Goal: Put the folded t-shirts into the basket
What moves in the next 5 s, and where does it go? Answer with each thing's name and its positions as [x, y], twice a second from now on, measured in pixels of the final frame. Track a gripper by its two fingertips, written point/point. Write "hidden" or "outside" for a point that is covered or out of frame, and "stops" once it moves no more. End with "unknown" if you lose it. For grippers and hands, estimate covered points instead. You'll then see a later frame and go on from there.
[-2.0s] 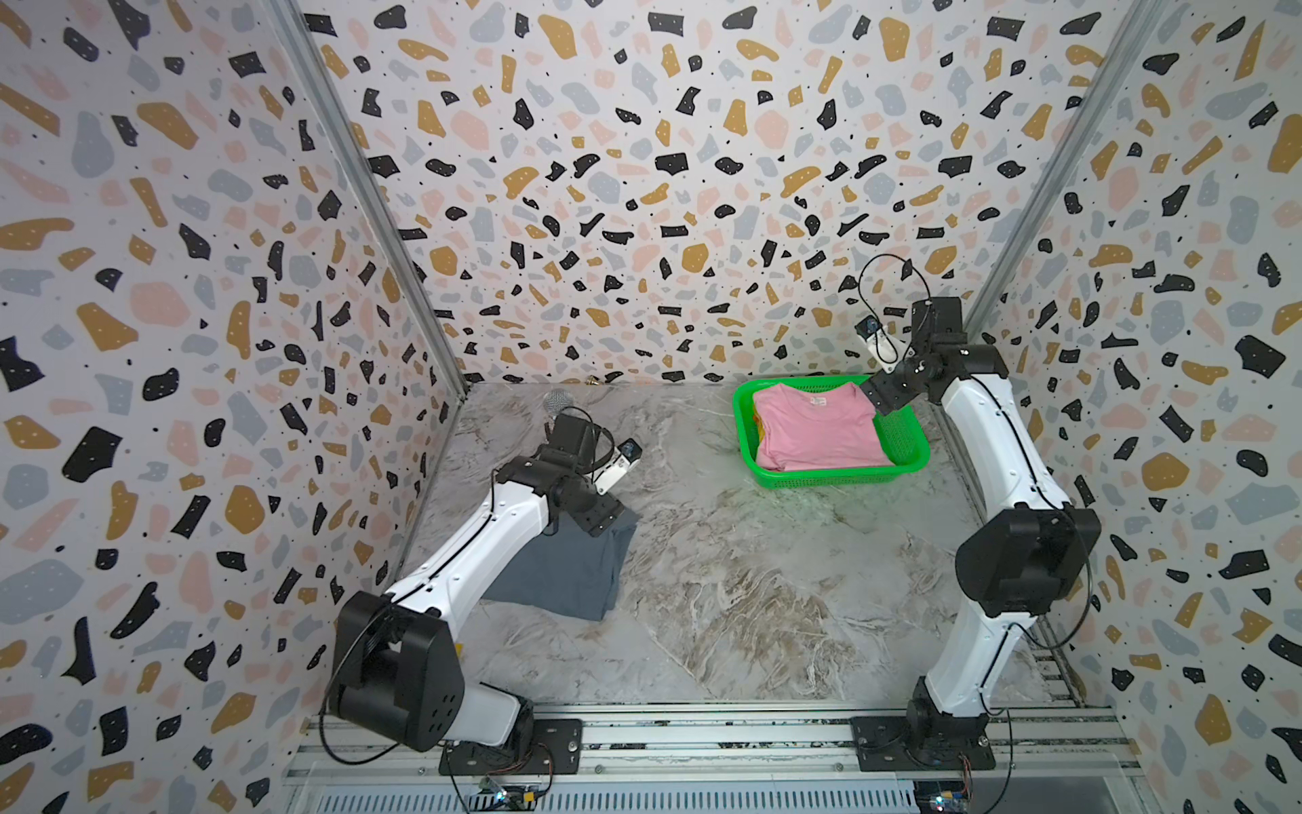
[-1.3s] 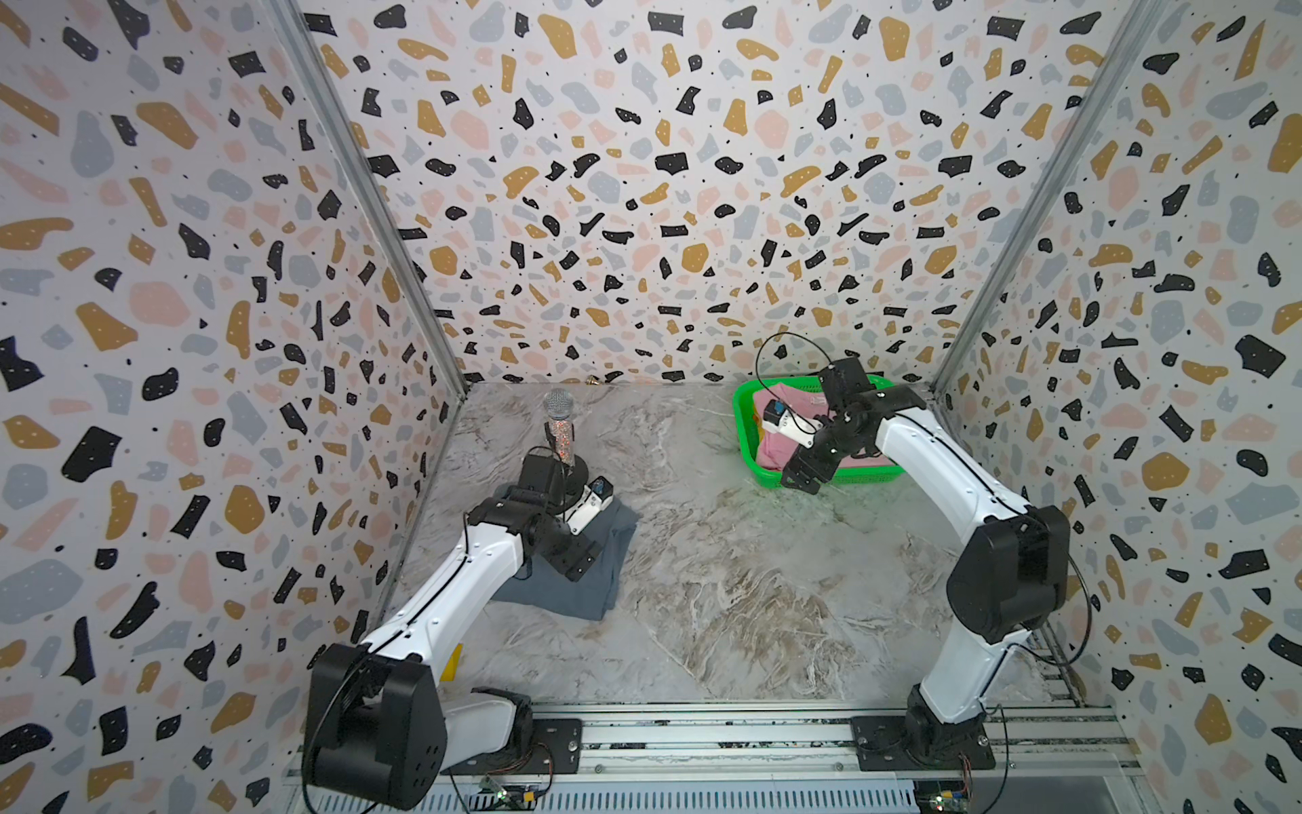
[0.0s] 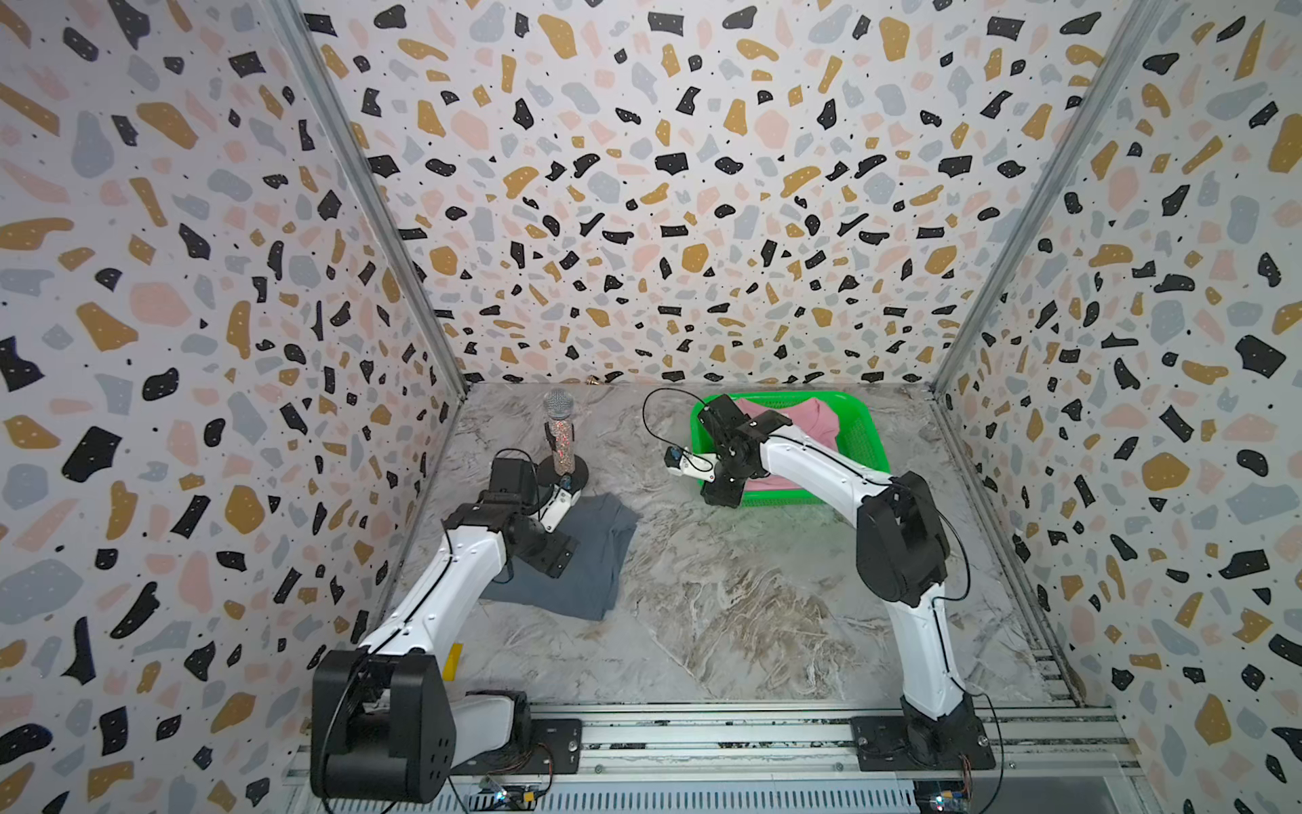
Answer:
gray folded t-shirt: [562, 554] [562, 554] [559, 552] [607, 562] [688, 580] [694, 580] [697, 583] [719, 605] [726, 614] stops
robot's left gripper: [530, 532]/[568, 556] [530, 541]/[567, 565] [557, 561]/[578, 593] [625, 577]/[642, 612] [747, 594]/[769, 630] [624, 548]/[648, 577] [628, 552]/[640, 588] [646, 580]/[650, 621] [629, 552]/[649, 591] [634, 555]/[659, 579] [648, 567]/[669, 583]
robot's right gripper: [708, 503]/[712, 488] [691, 504]/[699, 480] [739, 518]/[749, 477] [826, 543]/[845, 506] [871, 518]/[904, 499] [779, 549]/[791, 532] [753, 567]/[760, 555] [785, 582]/[790, 572] [783, 572]/[798, 544] [776, 573]/[794, 548] [775, 579]/[787, 562]

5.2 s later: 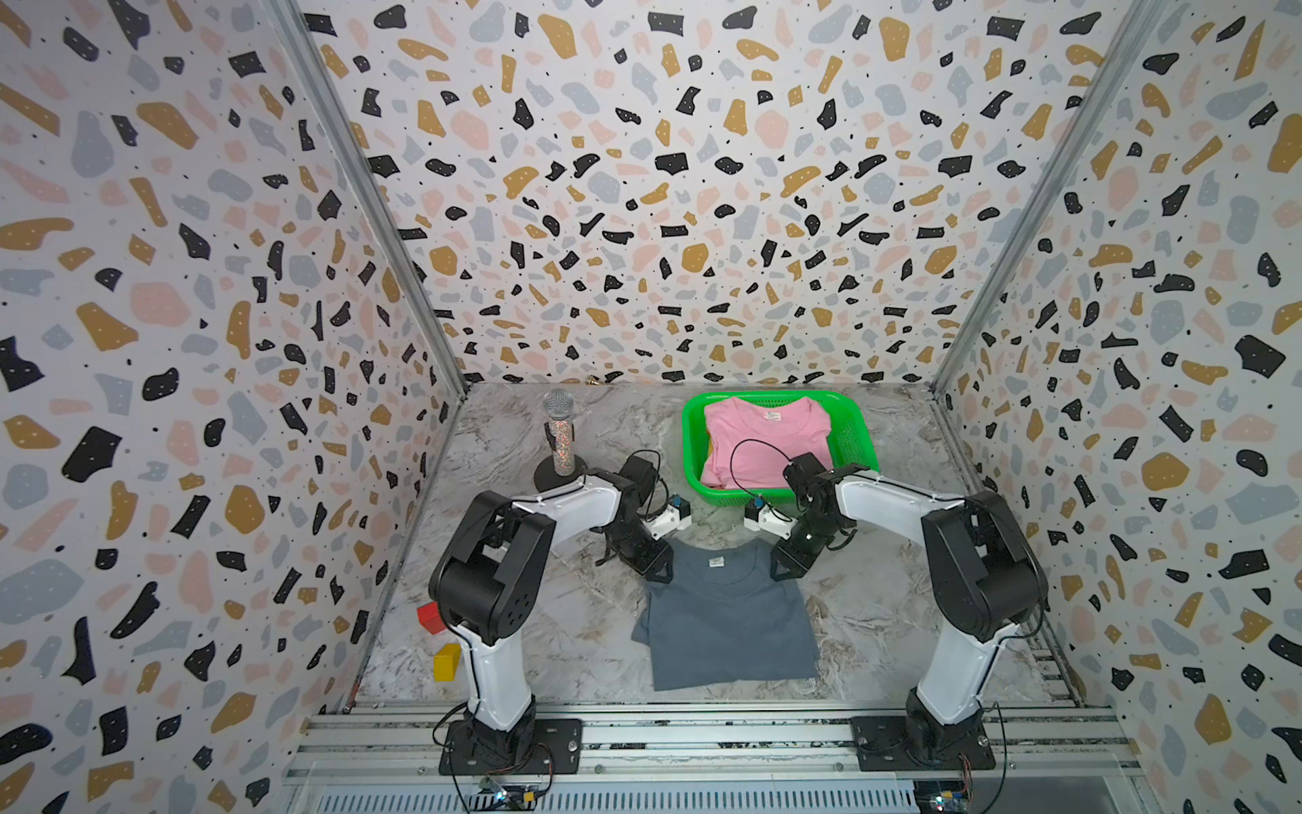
gray folded t-shirt: [726, 615] [726, 615] [738, 580] [759, 521] [764, 495] [768, 469] [773, 444] stops
robot's left gripper: [657, 572]/[670, 582] [665, 579]/[667, 580] [680, 548]/[681, 549] [706, 491]/[708, 493] [737, 423]/[738, 425] [737, 410]/[739, 411] [726, 417]/[728, 418] [711, 410]/[725, 417] [687, 375]/[712, 392] [721, 407]/[736, 425] [713, 416]/[728, 441]
robot's right gripper: [773, 579]/[780, 568] [773, 573]/[776, 569] [786, 542]/[789, 536] [823, 500]/[827, 494] [851, 427]/[857, 422] [839, 422]/[844, 418] [823, 423]/[828, 419] [826, 419]/[840, 404] [830, 409]/[848, 392] [809, 433]/[823, 422] [809, 440]/[827, 426]

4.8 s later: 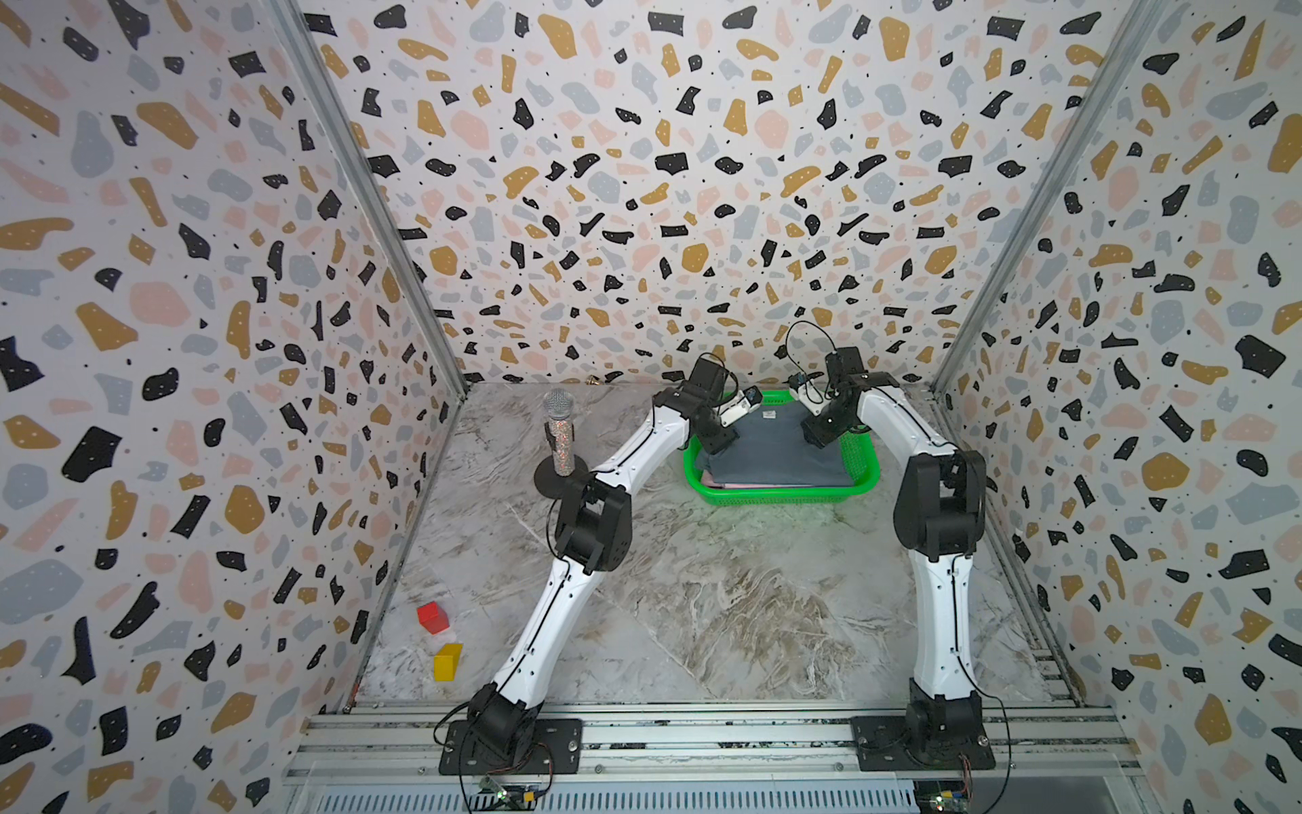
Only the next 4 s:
robot's left gripper: [718, 420]/[731, 442] [701, 401]/[721, 433] [646, 418]/[674, 456] [535, 467]/[584, 498] [515, 512]/[568, 523] [523, 509]/[574, 512] stops
robot's right gripper: [809, 439]/[825, 427] [817, 435]/[838, 418] [853, 452]/[889, 421] [885, 494]/[939, 465] [864, 520]/[916, 503] [847, 513]/[897, 504] [851, 514]/[902, 510] stops

